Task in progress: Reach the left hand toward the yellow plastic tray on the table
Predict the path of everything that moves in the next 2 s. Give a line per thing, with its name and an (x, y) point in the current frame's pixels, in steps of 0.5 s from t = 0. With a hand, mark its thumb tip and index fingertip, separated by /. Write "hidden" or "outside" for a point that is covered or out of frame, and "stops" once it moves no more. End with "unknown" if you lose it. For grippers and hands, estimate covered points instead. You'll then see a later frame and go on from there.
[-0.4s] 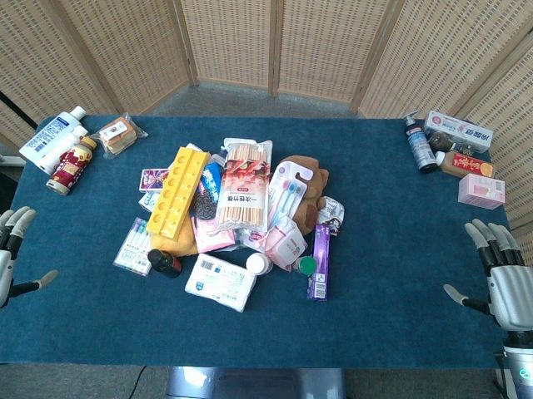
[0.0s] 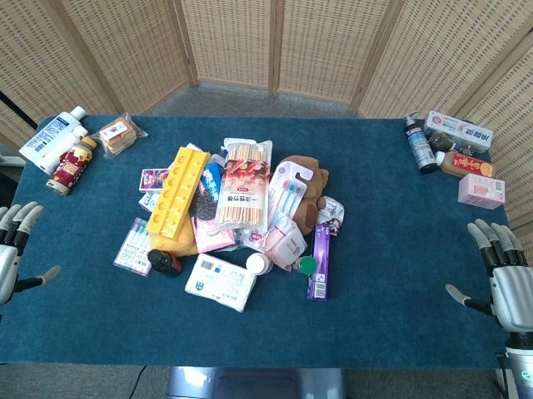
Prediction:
left hand: (60, 268)/(42, 207) (77, 217)/(100, 173) (142, 215)/(181, 185) (155, 216)/(194, 193) (167, 218)/(205, 201)
right hand: (446, 286)/(469, 224) (453, 281)/(480, 220) (467, 278)/(497, 218) (472, 275)/(506, 215) (473, 274)/(509, 214)

